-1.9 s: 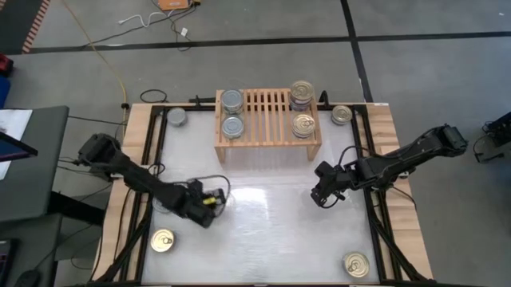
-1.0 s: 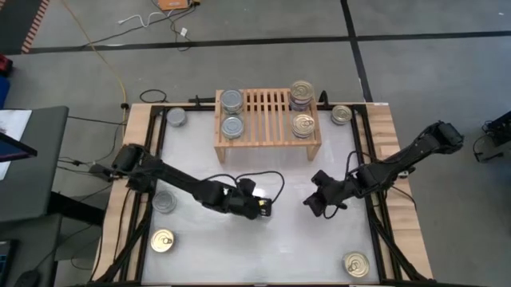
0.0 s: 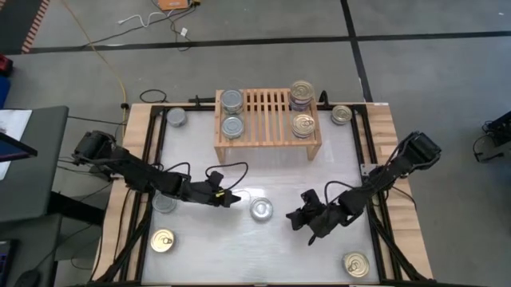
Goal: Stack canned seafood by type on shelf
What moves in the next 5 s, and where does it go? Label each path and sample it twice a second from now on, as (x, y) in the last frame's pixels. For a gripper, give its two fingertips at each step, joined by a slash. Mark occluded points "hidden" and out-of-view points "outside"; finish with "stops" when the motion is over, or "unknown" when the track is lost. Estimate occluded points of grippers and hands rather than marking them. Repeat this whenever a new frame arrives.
left gripper: (241, 199)/(230, 206) (244, 200)/(228, 210) (244, 194)/(230, 205) (243, 195)/(230, 205) (244, 204)/(232, 211) (251, 212)/(241, 218) (252, 211)/(243, 217) (257, 213)/(249, 220) stops
right gripper: (286, 215)/(295, 229) (284, 210)/(293, 225) (275, 205)/(285, 220) (269, 208)/(277, 221) stops

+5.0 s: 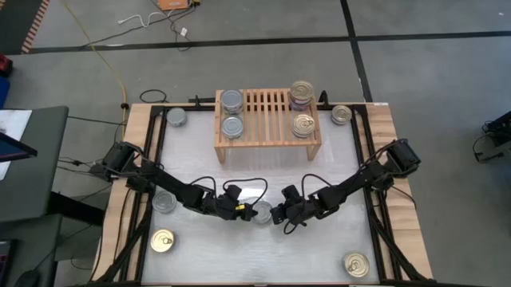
silver seafood can: (262, 212) (261, 214) (263, 215) (263, 216) (263, 216) (264, 217) (265, 218) (265, 218) (261, 209) (246, 167) (237, 133)
left gripper: (258, 213)/(250, 220) (260, 214)/(250, 221) (257, 219)/(248, 222) (259, 216)/(250, 220) (261, 213)/(252, 218) (265, 216)/(257, 219) (268, 222)/(262, 221) (267, 222)/(263, 221) (264, 213)/(259, 213) (250, 172)/(243, 175) (241, 136)/(234, 143)
right gripper: (270, 210)/(276, 224) (270, 210)/(276, 224) (271, 211)/(276, 225) (270, 212)/(276, 225) (270, 212)/(276, 225) (270, 212)/(277, 226) (271, 213)/(277, 227) (273, 214)/(280, 228) (284, 212)/(293, 227) (298, 217)/(304, 229) (297, 211)/(302, 224)

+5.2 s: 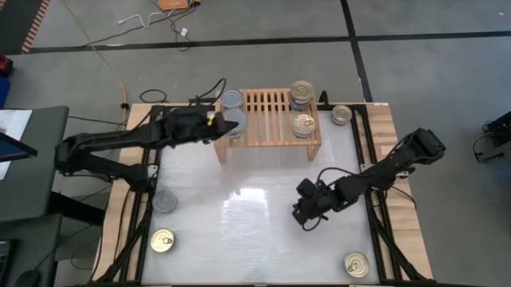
right gripper: (293, 206)/(298, 220) (290, 196)/(292, 209) stops

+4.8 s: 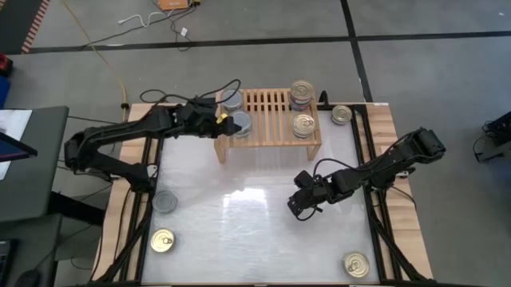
left gripper: (242, 128)/(230, 136) (250, 127)/(232, 140) (266, 127)/(245, 146) (259, 120)/(260, 134) (246, 121)/(250, 134) (241, 122)/(246, 133) (239, 122)/(244, 133) (239, 116)/(235, 129) (244, 183)/(238, 199) (238, 217)/(231, 228) (233, 215)/(224, 228)
right gripper: (289, 197)/(292, 210) (289, 197)/(292, 210) (289, 197)/(292, 210) (289, 197)/(292, 210) (289, 196)/(291, 210) (288, 196)/(291, 209) (287, 195)/(291, 208) (289, 198)/(292, 211) (298, 209)/(302, 220) (317, 213)/(321, 223) (328, 229)/(334, 241)

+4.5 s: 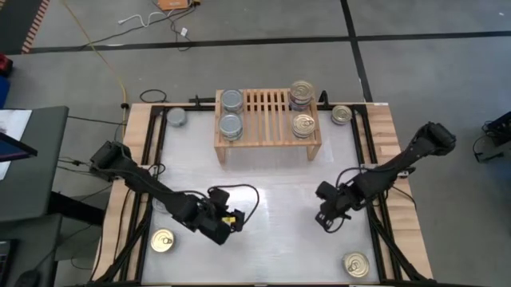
gold pull-tab can: (355, 264) hidden hidden hidden (286, 221) (279, 213) stops
left gripper: (238, 217)/(231, 228) (233, 215)/(224, 228) (229, 214)/(217, 228) (227, 213)/(214, 229) (233, 213)/(216, 230) (238, 212)/(220, 227) (260, 216)/(243, 224) (278, 218)/(261, 227) stops
right gripper: (317, 213)/(321, 223) (328, 229)/(334, 241) (340, 246)/(348, 259) (328, 247)/(337, 261) (280, 214)/(288, 230) (284, 215)/(289, 227) (317, 212)/(326, 224) (302, 210)/(313, 223) (288, 208)/(300, 220) stops

